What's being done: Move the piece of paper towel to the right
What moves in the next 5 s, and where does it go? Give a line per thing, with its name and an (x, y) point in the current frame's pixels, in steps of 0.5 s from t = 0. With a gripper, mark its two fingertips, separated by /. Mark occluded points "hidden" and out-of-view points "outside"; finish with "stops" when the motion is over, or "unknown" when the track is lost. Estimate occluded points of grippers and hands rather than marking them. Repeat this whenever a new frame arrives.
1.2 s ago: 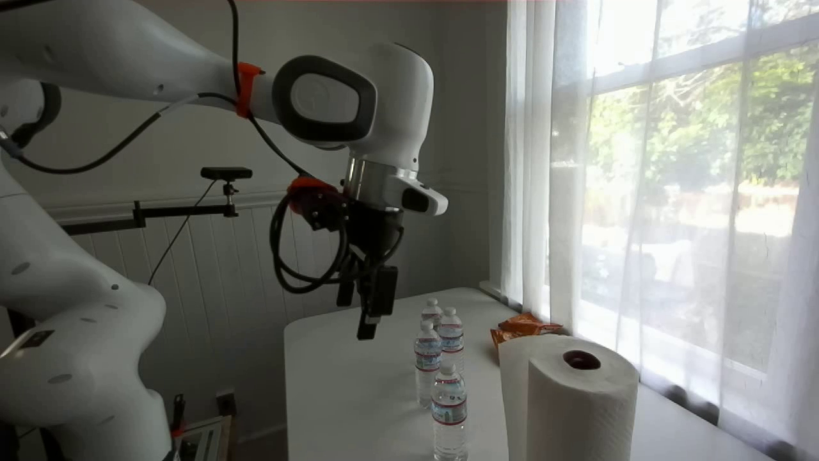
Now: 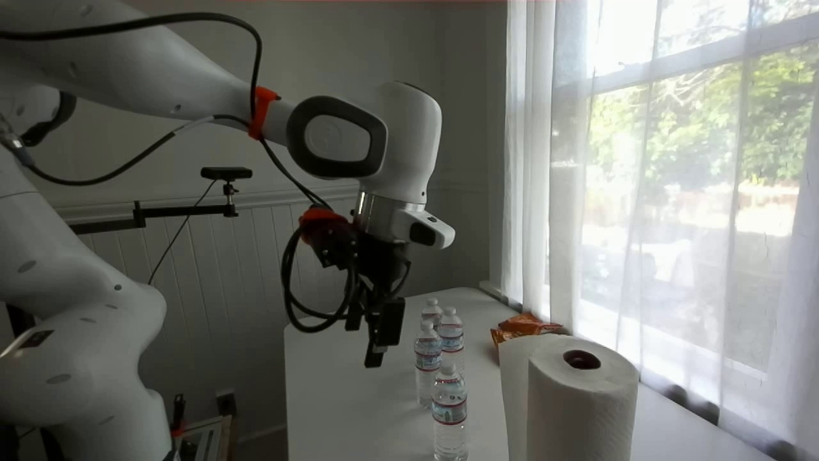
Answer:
gripper: (372, 367)/(353, 334) (369, 389)/(357, 355) (382, 435)/(378, 398) (380, 443)/(377, 404) outside/(431, 422) outside/(451, 459) outside outside outside outside outside

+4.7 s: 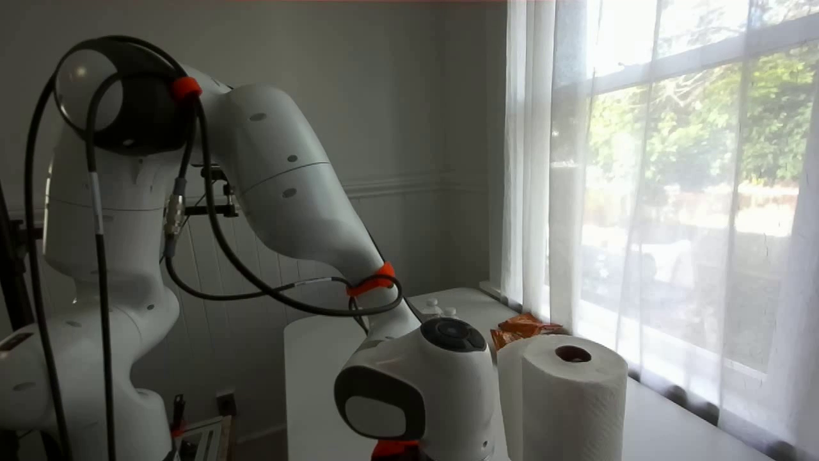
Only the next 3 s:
gripper: outside outside outside outside outside outside outside/(409, 415)

